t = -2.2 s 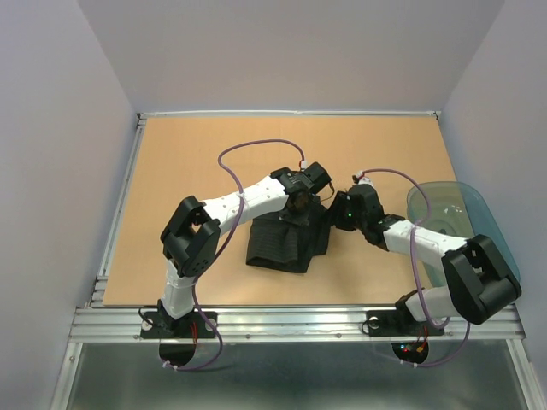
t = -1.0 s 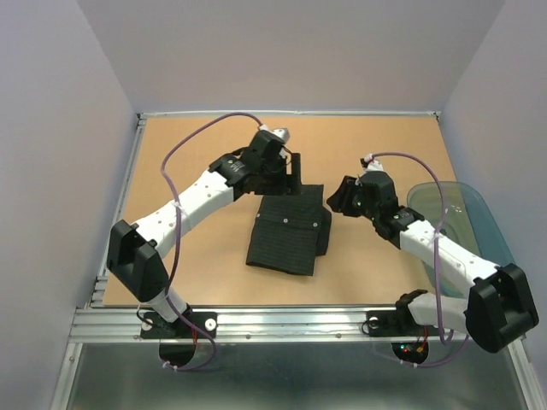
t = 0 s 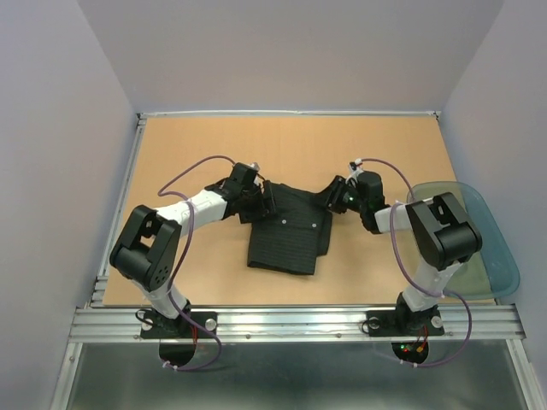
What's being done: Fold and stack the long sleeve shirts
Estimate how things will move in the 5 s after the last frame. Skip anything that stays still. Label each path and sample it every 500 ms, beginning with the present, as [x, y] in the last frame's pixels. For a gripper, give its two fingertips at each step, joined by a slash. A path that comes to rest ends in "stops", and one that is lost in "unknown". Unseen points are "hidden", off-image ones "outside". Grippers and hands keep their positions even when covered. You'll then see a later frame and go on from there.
dark pinstriped long sleeve shirt: [290, 229] [290, 230] [287, 227] [287, 227] [289, 210] [292, 200] stops
robot's left gripper: [261, 219]/[279, 214] [277, 187]/[290, 183] [266, 186]/[277, 181] [265, 198]/[279, 194] [263, 223]/[275, 217] [273, 205]/[288, 201] [271, 233]/[283, 229] [265, 228]/[279, 223] [261, 232]/[273, 226] [245, 213]/[263, 208] [259, 157]/[274, 156]
robot's right gripper: [309, 199]/[315, 201] [302, 182]/[307, 184] [317, 186]/[321, 189] [290, 196]/[293, 196] [302, 212]/[306, 213] [304, 187]/[308, 188] [311, 220]/[315, 223] [317, 194]/[321, 195] [305, 176]/[308, 178] [312, 169]/[319, 171] [312, 208]/[323, 209]

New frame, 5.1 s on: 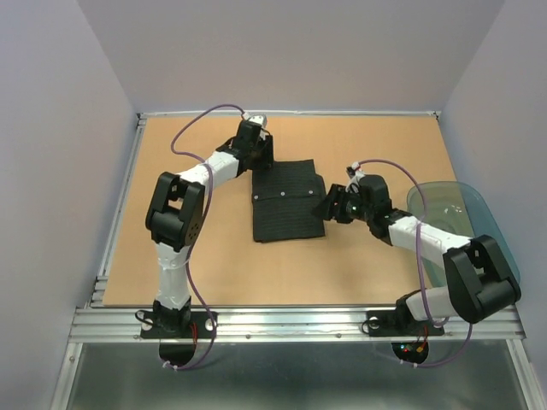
dark pinstriped long sleeve shirt: [289, 201] [266, 202] [262, 206] [262, 206] [262, 206] [262, 205] [262, 203] [261, 203] [261, 203] [264, 204] [273, 201]
robot's left gripper: [260, 163]/[273, 163] [230, 191]/[240, 186] [232, 204]/[256, 201] [279, 234]/[296, 253] [282, 237]/[291, 254] [287, 242]/[287, 242] [288, 235]/[288, 235] [286, 231]/[286, 231] [288, 231]/[288, 231] [292, 233]/[292, 233] [275, 201]/[295, 210]
robot's right gripper: [310, 212]/[321, 214] [299, 219]/[307, 219] [304, 185]/[320, 186] [333, 192]/[353, 197] [336, 195]/[356, 202] [335, 196]/[356, 204] [326, 204]/[342, 215] [308, 208]/[318, 224] [283, 201]/[290, 219] [286, 207]/[287, 211] [294, 199]/[294, 199]

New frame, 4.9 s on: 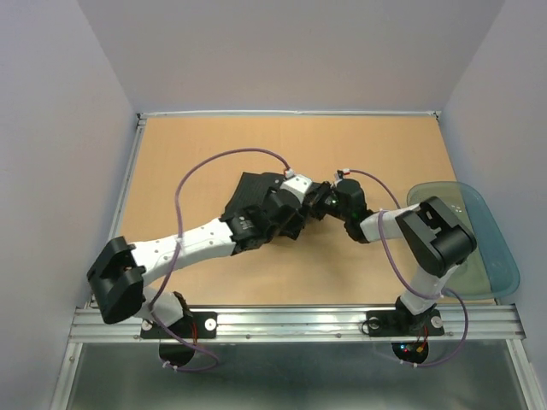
dark pinstriped long sleeve shirt: [269, 203] [299, 188] [355, 158] [321, 198] [303, 217] stops
robot's left gripper: [280, 211]/[298, 222] [233, 171]/[255, 172] [229, 178]/[250, 179] [220, 204]/[241, 202] [213, 223]/[232, 217] [224, 227]/[240, 220] [244, 218]/[253, 213] [247, 219]/[256, 215] [253, 219]/[255, 218] [257, 218]/[257, 218] [259, 217]/[259, 217]
robot's right gripper: [292, 200]/[292, 200] [314, 175]/[314, 175] [362, 141]/[362, 141] [293, 215]/[293, 215] [273, 234]/[287, 221] [271, 215]/[288, 205] [269, 205]/[281, 201] [263, 208]/[274, 206] [260, 207]/[271, 205] [265, 212]/[266, 212] [262, 214]/[262, 214]

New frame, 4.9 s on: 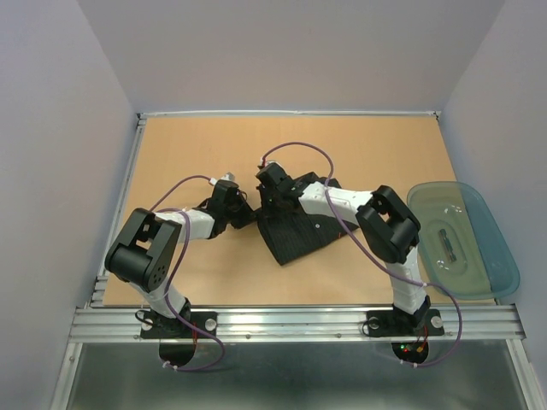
dark pinstriped long sleeve shirt: [303, 220] [302, 219] [302, 220] [302, 220] [302, 220] [302, 220] [290, 216] [285, 213] stops
robot's left gripper: [258, 217]/[258, 217] [259, 217]/[259, 217] [251, 221]/[253, 220] [228, 214]/[241, 206] [275, 200]/[280, 197] [258, 219]/[260, 217] [246, 208]/[248, 207] [244, 187]/[256, 181] [250, 239]/[258, 233] [229, 223]/[247, 213] [230, 241]/[246, 234]
robot's right gripper: [264, 213]/[264, 213] [256, 209]/[256, 209] [249, 207]/[256, 206] [287, 178]/[302, 177] [325, 165]/[335, 169] [311, 174]/[319, 178] [307, 183]/[313, 187] [309, 175]/[315, 177] [312, 222]/[318, 226] [325, 204]/[337, 212] [314, 220]/[326, 234]

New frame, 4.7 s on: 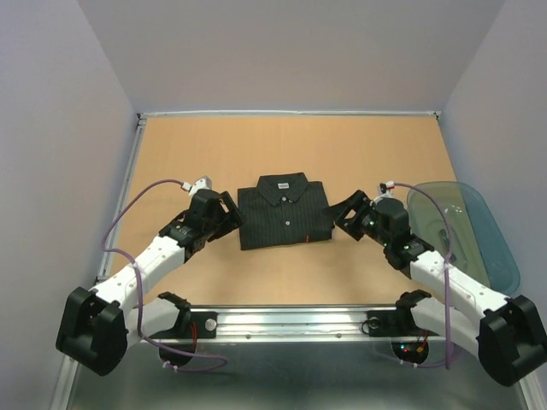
dark pinstriped long sleeve shirt: [285, 213] [285, 213] [300, 206] [297, 204] [301, 192] [317, 163] [363, 135] [387, 133] stops
robot's left gripper: [224, 227]/[243, 218] [240, 240]/[251, 234] [268, 239]/[280, 234] [223, 223]/[244, 213] [191, 210]/[214, 200] [187, 210]/[211, 200] [185, 210]/[208, 200] [184, 209]/[207, 199] [183, 209]/[206, 198] [160, 192]/[187, 178] [104, 228]/[133, 207]
robot's right gripper: [323, 209]/[334, 221] [313, 225]/[325, 241] [313, 222]/[322, 241] [308, 215]/[317, 234] [312, 220]/[312, 220] [327, 174]/[327, 174] [374, 145]/[374, 145] [395, 148]/[395, 149] [401, 131]/[407, 154] [437, 103]/[456, 125] [481, 199]/[517, 211]

